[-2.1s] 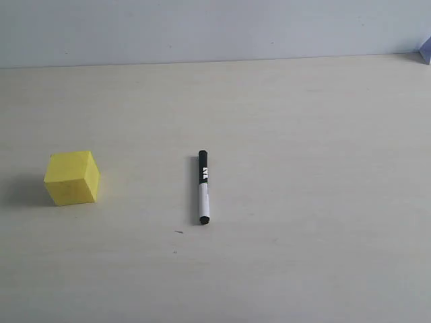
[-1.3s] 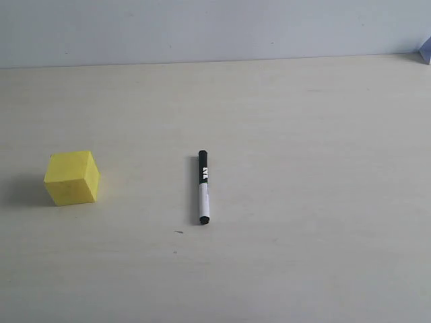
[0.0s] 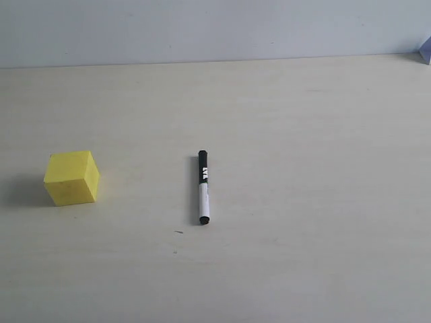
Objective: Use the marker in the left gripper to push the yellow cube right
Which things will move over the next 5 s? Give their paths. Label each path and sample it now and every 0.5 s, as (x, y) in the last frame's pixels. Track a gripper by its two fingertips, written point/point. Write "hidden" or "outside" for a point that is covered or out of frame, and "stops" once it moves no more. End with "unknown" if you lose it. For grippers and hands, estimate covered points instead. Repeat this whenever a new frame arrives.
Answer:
black and white marker: (203, 187) (203, 187) (203, 187) (203, 187) (203, 187) (203, 187) (203, 187) (203, 187) (202, 187) (199, 168) (151, 122)
robot's left gripper: outside outside (120, 126)/(152, 121) (165, 107)/(198, 105) (176, 137)/(211, 140) (184, 172)/(217, 175) (187, 186)/(219, 188) (184, 196)/(217, 200) (196, 197)/(209, 198) (204, 183)/(216, 185) (155, 102)/(164, 109)

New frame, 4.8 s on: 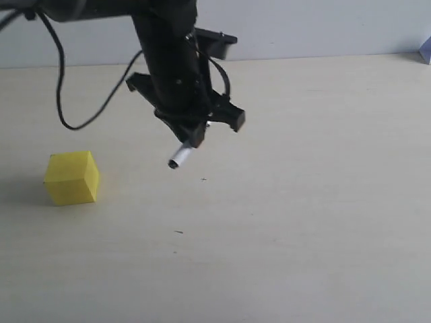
black and white marker: (193, 140) (88, 95) (20, 123) (4, 167) (8, 181) (11, 184) (28, 176) (49, 174) (60, 173) (71, 173) (70, 171)
yellow cube: (71, 178) (71, 178) (71, 178) (71, 178) (71, 178) (78, 177) (110, 173) (128, 172) (138, 172) (163, 171) (171, 171)
robot's left gripper: (192, 141)/(203, 146) (91, 83)/(97, 93) outside outside outside outside (1, 175)/outside (46, 170)/(41, 180) (25, 172)/(21, 183) (73, 172)/(70, 182) (56, 167)/(52, 177)

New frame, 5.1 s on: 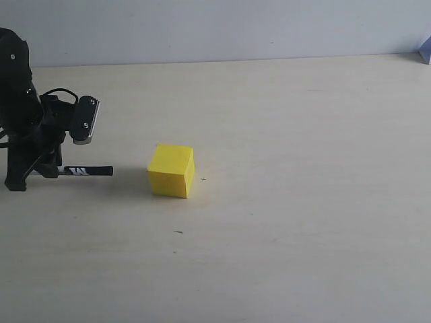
black and white marker: (69, 171) (75, 172) (100, 165) (120, 167) (113, 176) (138, 179) (146, 171) (159, 165) (155, 164) (163, 166) (196, 156)
yellow cube: (171, 171) (171, 171) (176, 171) (194, 172) (194, 172) (199, 172) (227, 169) (230, 168) (237, 166) (242, 166) (268, 166)
robot's left gripper: (56, 167)/(52, 177) (63, 168)/(59, 178) (96, 161)/(92, 171) (105, 167)/(101, 176) (95, 176)/(93, 185) (121, 177)/(119, 188) (136, 171)/(135, 180) (160, 163)/(159, 173) (144, 156)/(142, 166) (146, 165)/(144, 175) (193, 153)/(191, 163)

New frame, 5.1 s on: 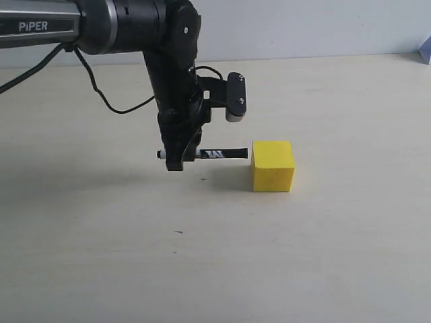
black and white marker: (203, 154) (187, 156) (187, 163) (213, 162) (215, 163) (212, 164) (211, 164) (211, 163) (215, 161) (215, 162) (220, 166)
yellow cube: (273, 166) (273, 166) (273, 166) (281, 167) (292, 168) (302, 168) stops
robot's left gripper: (191, 151)/(189, 161) (174, 152)/(173, 161) (173, 160)/(172, 169) (190, 158)/(189, 167) (196, 161)/(195, 171) (199, 160)/(198, 169) (199, 159)/(198, 169) (199, 159)/(198, 169) (203, 157)/(201, 166) (202, 160)/(201, 169) (211, 164)/(209, 174)

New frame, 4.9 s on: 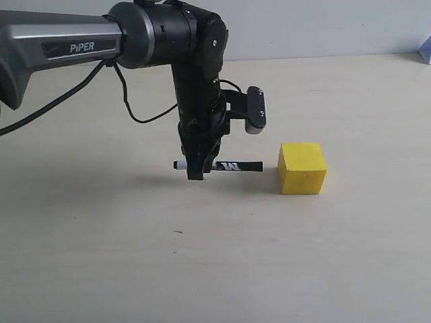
black and white marker: (218, 166) (225, 169) (263, 167) (252, 161) (239, 164) (245, 168) (253, 165) (251, 158) (294, 161) (267, 136) (229, 129)
yellow cube: (302, 168) (302, 168) (325, 170) (325, 170) (325, 170) (330, 169) (340, 169) (340, 169) (358, 170) (365, 170) (365, 170)
robot's left gripper: (207, 163)/(206, 172) (212, 165)/(211, 175) (248, 161)/(247, 172) (218, 147)/(220, 156) (226, 162)/(227, 172) (249, 166)/(251, 177) (241, 164)/(243, 174) (237, 156)/(238, 166) (277, 156)/(278, 167) (255, 138)/(258, 149) (211, 119)/(219, 128)

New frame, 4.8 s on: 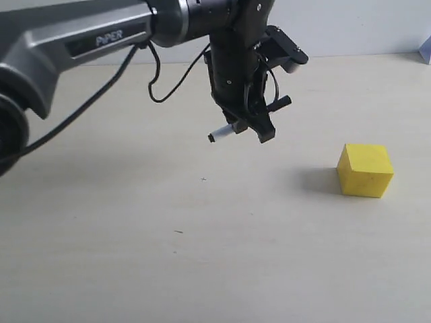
black and white marker: (250, 120) (197, 142) (191, 169) (193, 180) (197, 180) stops
robot's left gripper: (238, 122)/(244, 131) (186, 142)/(198, 146) (194, 179)/(207, 179) (193, 189)/(205, 188) (205, 190)/(217, 190) (196, 188)/(208, 186) (195, 192)/(207, 191) (196, 192)/(208, 191) (192, 197)/(212, 195) (193, 156)/(208, 154) (212, 96)/(213, 96)

